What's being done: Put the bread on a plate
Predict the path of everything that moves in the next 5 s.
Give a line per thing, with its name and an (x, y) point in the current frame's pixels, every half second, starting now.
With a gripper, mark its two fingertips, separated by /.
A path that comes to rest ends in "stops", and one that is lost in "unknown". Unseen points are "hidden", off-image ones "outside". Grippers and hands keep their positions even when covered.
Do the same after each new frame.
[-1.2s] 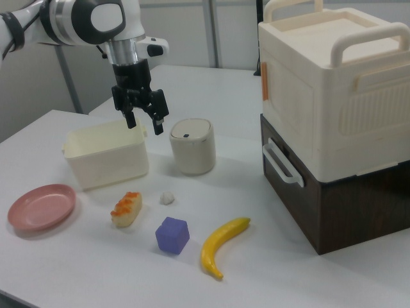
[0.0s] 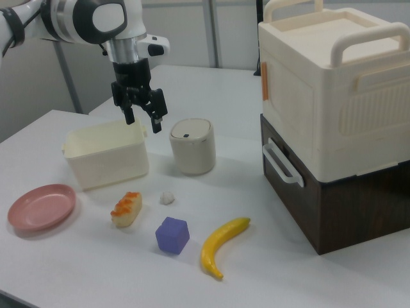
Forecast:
bread: (127, 209) (127, 209) (127, 209) (127, 209) (126, 210) (116, 208) (90, 200) (64, 192) (49, 191) (51, 199) (53, 207)
gripper: (157, 131)/(133, 124) (156, 133)/(131, 126) (143, 152)/(118, 145) (135, 181)/(110, 175) (139, 205)/(115, 199) (135, 211)/(120, 209) (114, 204)/(100, 202) (74, 190)/(60, 189) (55, 190)/(40, 188) (60, 185)/(36, 182) (91, 169)/(69, 165)

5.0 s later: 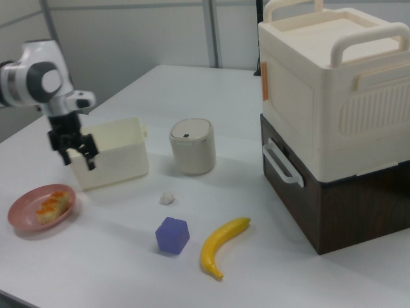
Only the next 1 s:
gripper: (92, 169)/(71, 164) (138, 149)/(116, 142) (141, 139)/(119, 134)

